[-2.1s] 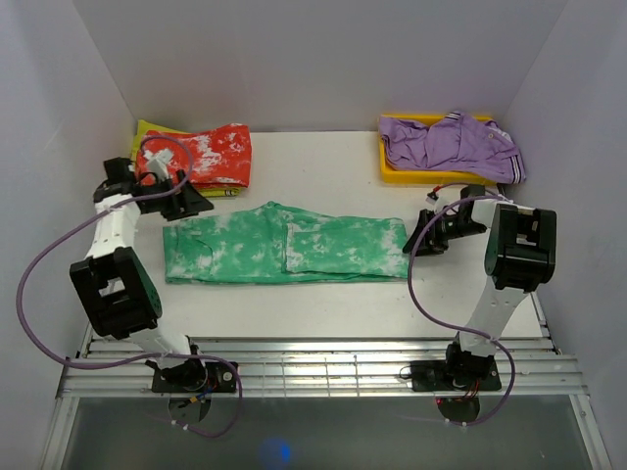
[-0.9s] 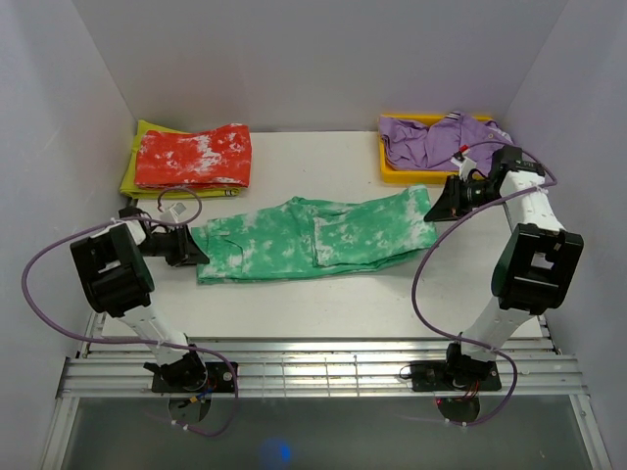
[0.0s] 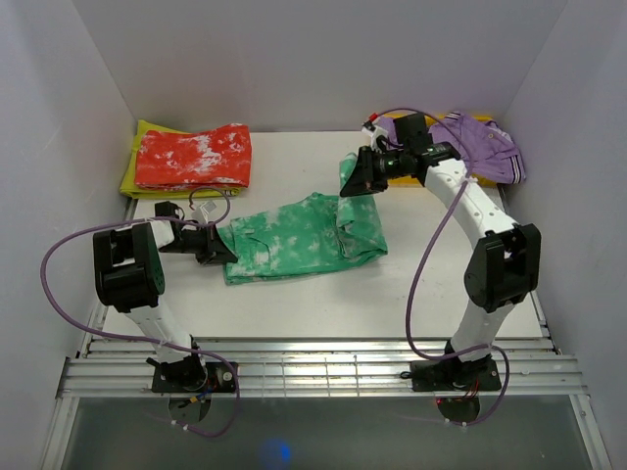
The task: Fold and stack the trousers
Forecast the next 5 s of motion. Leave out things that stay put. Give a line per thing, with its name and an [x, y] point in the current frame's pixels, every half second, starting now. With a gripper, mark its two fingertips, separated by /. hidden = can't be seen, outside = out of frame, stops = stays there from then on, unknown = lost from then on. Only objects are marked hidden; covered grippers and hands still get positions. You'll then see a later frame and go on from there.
green tie-dye trousers: [309, 235] [297, 241] [291, 243] [288, 243] [284, 244] stops
robot's left gripper: [237, 259]/[237, 259] [241, 260]/[241, 260] [243, 261]/[243, 261] [243, 262]/[243, 262] [235, 263]/[245, 255] [221, 267]/[232, 260] [199, 232]/[212, 229] [216, 240]/[227, 237] [220, 242]/[230, 238] [231, 242]/[231, 242] [223, 258]/[223, 258]
robot's right gripper: [340, 195]/[340, 195] [279, 222]/[279, 222] [250, 237]/[250, 237] [237, 252]/[237, 252] [222, 243]/[231, 244] [257, 200]/[265, 199] [345, 204]/[356, 205] [334, 231]/[343, 232] [327, 233]/[328, 233] [330, 232]/[330, 232] [332, 214]/[345, 214]

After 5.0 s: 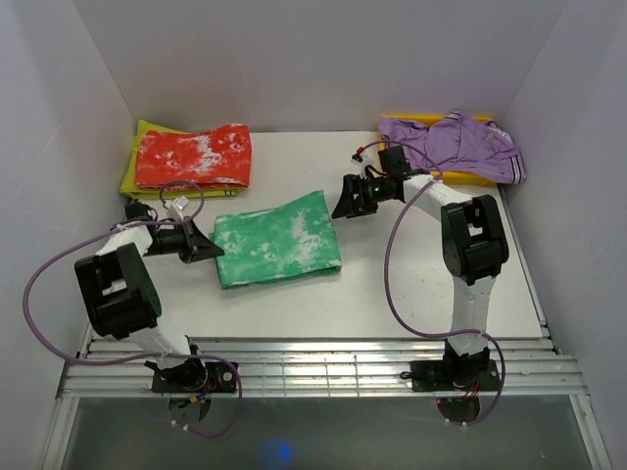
robot's left gripper: [224, 251]/[224, 251] [223, 263]/[223, 263] [204, 245]/[212, 239] [221, 235]/[223, 234] [226, 265]/[229, 261] [227, 213]/[231, 210] [225, 218]/[232, 211] [153, 175]/[175, 170] [158, 231]/[178, 218] [159, 242]/[179, 228] [173, 254]/[189, 238]
robot's right gripper: [332, 216]/[345, 216] [303, 216]/[310, 214] [305, 247]/[311, 244] [301, 239]/[306, 239] [309, 271]/[315, 273] [293, 206]/[298, 202] [297, 217]/[305, 212] [285, 199]/[294, 171] [234, 282]/[235, 251] [239, 277]/[239, 248] [246, 261]/[246, 258]

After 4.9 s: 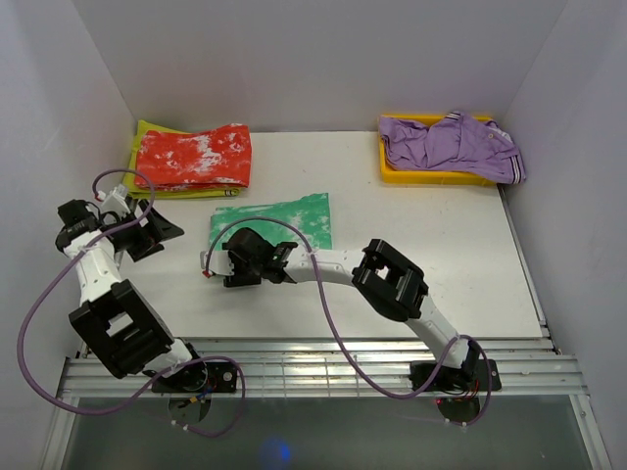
green tie-dye trousers: [271, 237] [280, 233] [282, 233] [281, 235] [282, 238] [285, 246] [306, 234] [318, 231] stops
robot's left gripper: [164, 245]/[182, 231] [193, 265]/[200, 243] [213, 256]/[220, 233] [219, 251]/[229, 227] [233, 248]/[240, 224] [237, 245]/[244, 226] [268, 210]/[282, 199] [275, 214]/[288, 202] [271, 229]/[282, 216] [266, 231]/[273, 220] [269, 222]/[272, 218]
robot's right gripper: [245, 273]/[244, 253] [252, 250]/[252, 248] [251, 256]/[252, 253] [245, 249]/[245, 247] [238, 248]/[239, 246] [238, 252]/[240, 249] [300, 172]/[319, 156] [343, 174]/[365, 164] [318, 218]/[336, 213] [310, 223]/[331, 221] [311, 219]/[330, 218]

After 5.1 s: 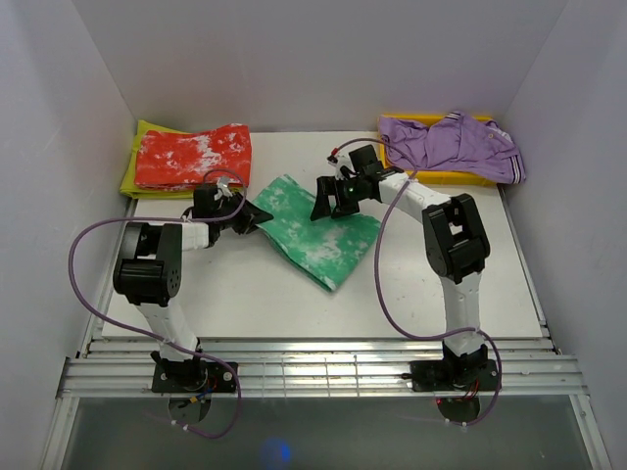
green tie-dye trousers: [315, 230] [305, 181] [276, 133] [251, 118] [235, 100] [227, 113] [200, 136] [186, 151] stops
robot's left gripper: [270, 219]/[273, 216] [271, 157]/[274, 156] [250, 117]/[253, 115] [232, 100]/[236, 98] [217, 82]/[221, 81] [201, 102]/[204, 100] [157, 136]/[159, 133] [143, 157]/[146, 153] [130, 177]/[145, 157] [111, 197]/[133, 190] [133, 198]/[150, 194]
robot's right gripper: [312, 218]/[331, 216] [353, 182]/[373, 179] [353, 191]/[373, 187] [353, 192]/[373, 188] [352, 191]/[372, 188] [351, 191]/[371, 188] [351, 192]/[370, 190] [350, 193]/[369, 191] [347, 189]/[366, 187] [346, 191]/[363, 189] [349, 197]/[367, 193]

